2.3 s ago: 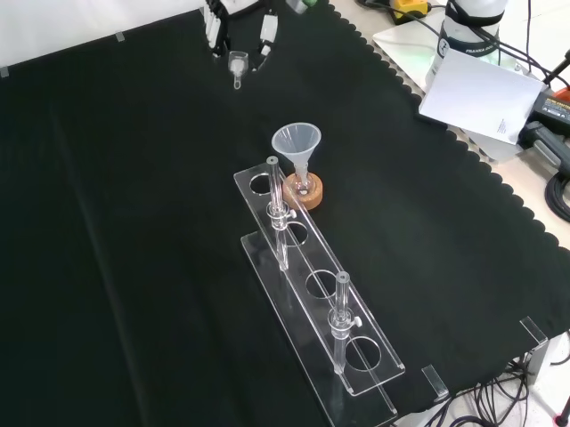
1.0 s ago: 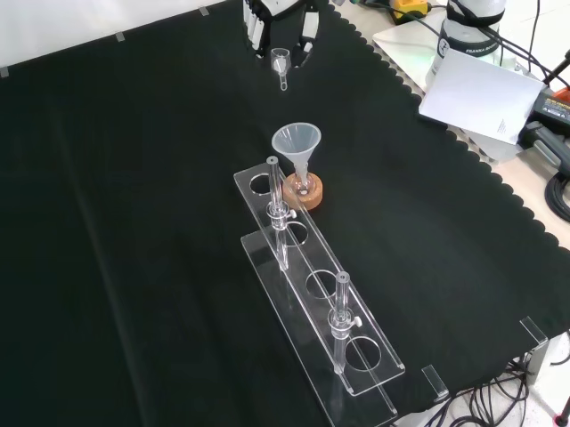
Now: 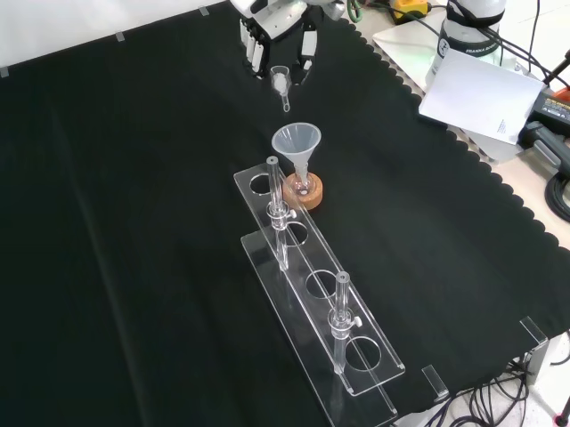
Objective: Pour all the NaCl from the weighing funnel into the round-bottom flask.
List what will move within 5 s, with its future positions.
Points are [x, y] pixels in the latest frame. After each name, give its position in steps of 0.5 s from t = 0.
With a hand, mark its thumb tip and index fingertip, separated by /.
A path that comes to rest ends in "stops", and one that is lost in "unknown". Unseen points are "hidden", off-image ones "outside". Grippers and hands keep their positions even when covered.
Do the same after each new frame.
glass weighing funnel: [281, 85] [281, 91] [282, 96] stops
five-fingered robot hand: [295, 83]/[265, 77] [295, 89]/[266, 84] [297, 93]/[267, 89] stops

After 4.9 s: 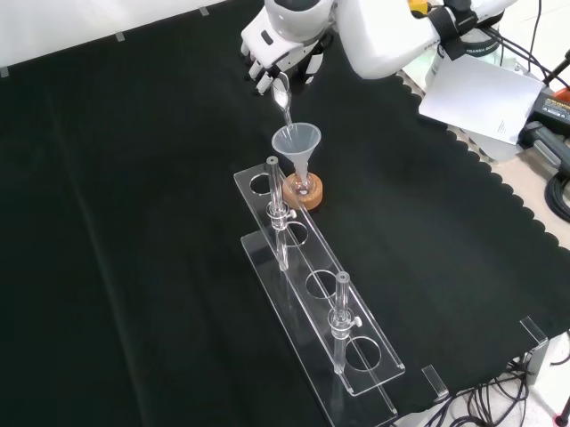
glass weighing funnel: [282, 96] [285, 97] [287, 101] stops

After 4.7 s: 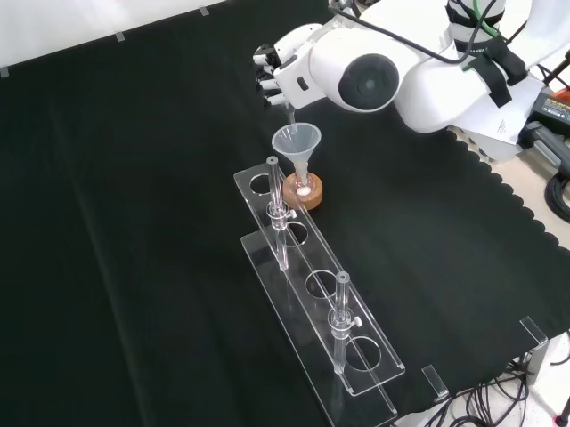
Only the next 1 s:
glass weighing funnel: [289, 107] [286, 101] [280, 94]
five-fingered robot hand: [302, 93]/[275, 97] [299, 90]/[271, 92] [295, 88]/[265, 87]

